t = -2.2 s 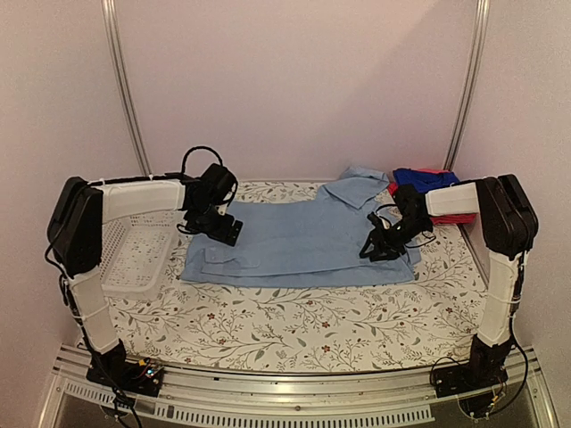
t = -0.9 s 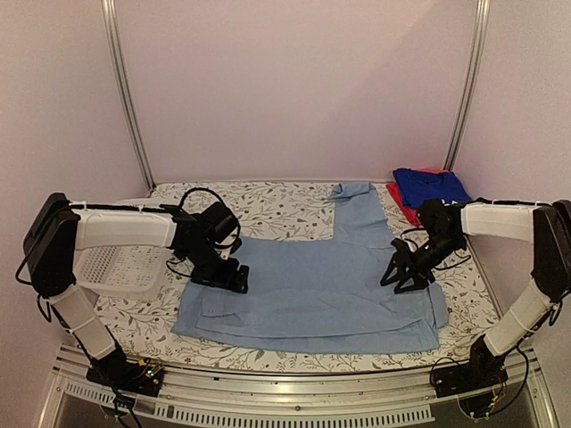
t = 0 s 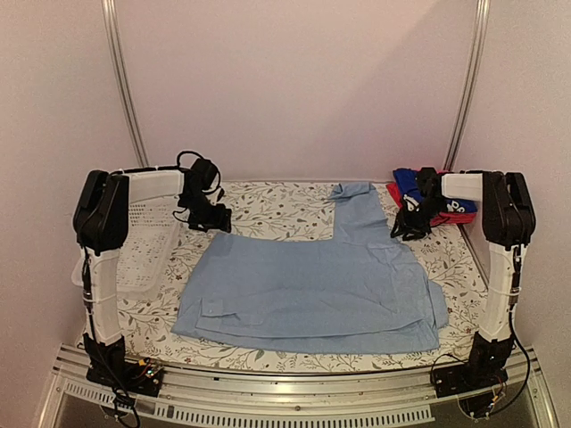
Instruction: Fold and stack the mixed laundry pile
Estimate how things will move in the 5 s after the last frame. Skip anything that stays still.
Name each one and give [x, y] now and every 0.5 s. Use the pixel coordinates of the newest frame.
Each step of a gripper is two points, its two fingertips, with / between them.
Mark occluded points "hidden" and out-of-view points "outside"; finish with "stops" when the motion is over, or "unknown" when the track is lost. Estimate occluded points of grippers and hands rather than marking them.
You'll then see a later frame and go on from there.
light blue button-up shirt: [317, 285] [317, 285] [317, 285] [317, 285] [316, 285] [316, 284] [316, 284] [315, 284] [311, 294] [309, 305] [308, 307]
robot's left gripper: [208, 230]/[230, 231] [208, 232]/[230, 233] [208, 232]/[224, 233] [224, 234]/[228, 234] [224, 229]/[224, 229] [224, 226]/[224, 226] [224, 226]/[224, 226] [213, 220]/[213, 220] [193, 237]/[193, 237] [188, 275]/[188, 275] [180, 234]/[196, 251]
robot's right gripper: [391, 236]/[403, 239] [377, 223]/[388, 225] [377, 222]/[377, 222] [376, 221]/[377, 222] [379, 201]/[381, 202] [373, 210]/[384, 212] [375, 214]/[375, 214] [385, 204]/[385, 205] [396, 226]/[396, 226] [395, 278]/[395, 278] [389, 249]/[401, 254]

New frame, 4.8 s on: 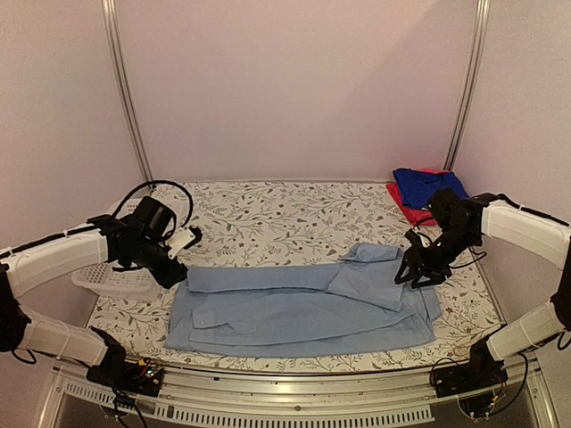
light blue button-up shirt: [308, 307] [308, 307] [309, 300] [310, 288] [310, 287] [312, 286] [310, 288] stops
robot's left gripper: [172, 261]/[185, 278] [218, 257]/[229, 269] [241, 263]/[248, 270] [237, 232]/[251, 242] [229, 203]/[255, 219] [223, 189]/[251, 205] [253, 198]/[275, 219] [316, 248]/[331, 276] [338, 273]/[339, 274] [291, 258]/[304, 273] [334, 305]/[332, 330]
robot's right gripper: [396, 281]/[412, 286] [373, 267]/[383, 270] [371, 274]/[381, 278] [370, 206]/[384, 209] [366, 232]/[382, 233] [374, 221]/[374, 221] [359, 245]/[360, 245] [358, 242]/[358, 243] [353, 246]/[353, 247] [341, 277]/[342, 277] [344, 282]/[344, 282]

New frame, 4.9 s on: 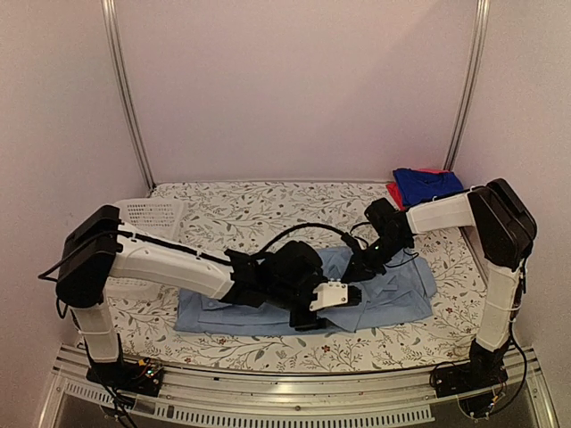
robot's left gripper: [334, 300]/[333, 326] [329, 302]/[327, 319] [321, 296]/[319, 322] [315, 291]/[314, 318] [334, 281]/[334, 306] [344, 297]/[344, 303] [366, 278]/[366, 278] [382, 249]/[382, 249] [349, 247]/[349, 247] [244, 266]/[244, 266] [207, 282]/[221, 278]
robot's right gripper: [344, 282]/[344, 282] [344, 283]/[344, 283] [344, 283]/[344, 283] [343, 284]/[344, 284] [343, 284]/[343, 284] [341, 284]/[344, 285] [347, 218]/[359, 223] [347, 246]/[354, 250] [346, 294]/[354, 296] [357, 249]/[368, 253] [360, 254]/[372, 258]

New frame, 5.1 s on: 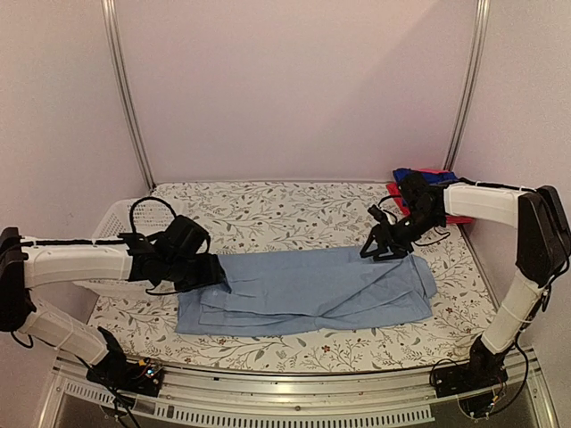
light blue button-up shirt: [302, 291] [302, 290] [301, 288] [298, 286] [296, 285] [294, 284] [294, 284] [294, 284] [284, 278] [284, 269] [296, 272]
robot's left gripper: [203, 280]/[224, 274] [213, 291]/[232, 292] [189, 329]/[204, 331] [240, 268]/[266, 272] [243, 259]/[263, 265] [205, 270]/[227, 275] [209, 281]/[215, 282] [195, 276]/[196, 276] [192, 253]/[216, 255] [213, 261]/[228, 262] [243, 314]/[251, 314]
robot's right gripper: [361, 256]/[373, 260] [387, 305]/[399, 310] [396, 307]/[405, 313] [396, 269]/[406, 274] [385, 288]/[393, 291] [382, 290]/[390, 293] [382, 290]/[390, 293] [382, 289]/[390, 293] [374, 275]/[382, 278] [360, 222]/[368, 222] [356, 212]/[364, 212]

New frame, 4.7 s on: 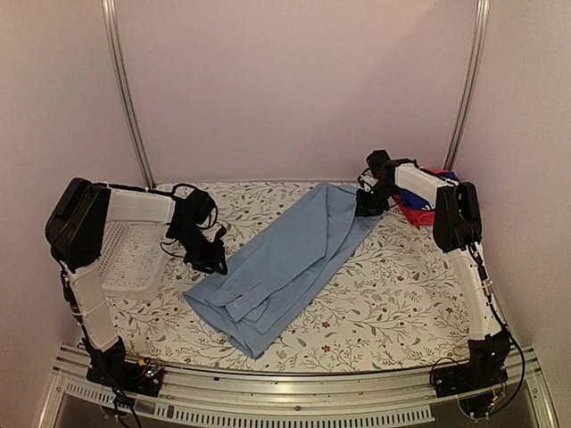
light blue button-up shirt: [286, 266] [301, 276] [314, 285] [316, 276] [317, 266] [318, 264] [318, 264] [318, 264] [318, 264] [318, 263] [319, 251]
robot's left gripper: [218, 274]/[227, 273] [249, 322]/[262, 322] [257, 240]/[271, 235] [268, 254]/[276, 250] [275, 252]/[280, 248] [249, 228]/[274, 219] [228, 238]/[254, 232] [242, 319]/[261, 311] [263, 323]/[274, 318] [268, 331]/[269, 331] [275, 298]/[275, 298]
robot's right gripper: [358, 215]/[366, 216] [354, 211]/[365, 211] [371, 229]/[383, 232] [364, 239]/[364, 240] [352, 220]/[353, 220] [365, 197]/[385, 207] [383, 213]/[397, 227] [371, 312]/[385, 325] [361, 320]/[369, 328] [366, 331]/[366, 331] [366, 292]/[367, 293]

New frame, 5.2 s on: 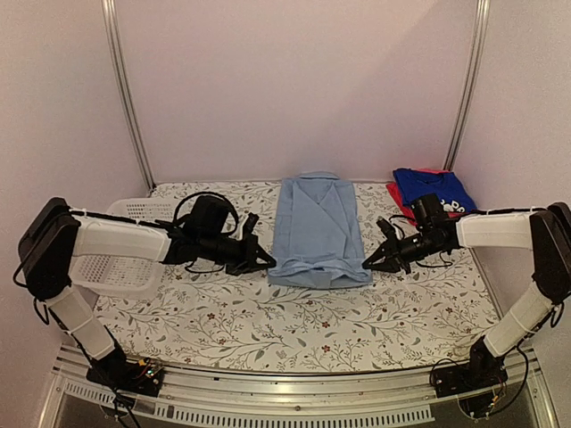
light blue button-up shirt: [319, 235] [319, 224] [319, 222] [319, 222] [319, 222] [319, 223] [319, 223] [319, 228] [324, 258] [319, 248] [308, 240]
robot's left gripper: [275, 264]/[275, 264] [280, 222]/[280, 222] [281, 221]/[281, 221] [262, 220]/[276, 210] [305, 240]/[320, 229] [278, 255]/[291, 238] [263, 259]/[274, 252] [276, 262]/[278, 262] [276, 301]/[276, 301] [272, 259]/[272, 259] [269, 214]/[269, 214]
robot's right gripper: [364, 266]/[365, 266] [357, 224]/[358, 225] [355, 226]/[355, 226] [362, 202]/[372, 217] [326, 225]/[331, 239] [350, 239]/[354, 254] [365, 253]/[373, 261] [358, 262]/[360, 264] [373, 306]/[374, 306] [376, 257]/[377, 259] [361, 212]/[361, 213]

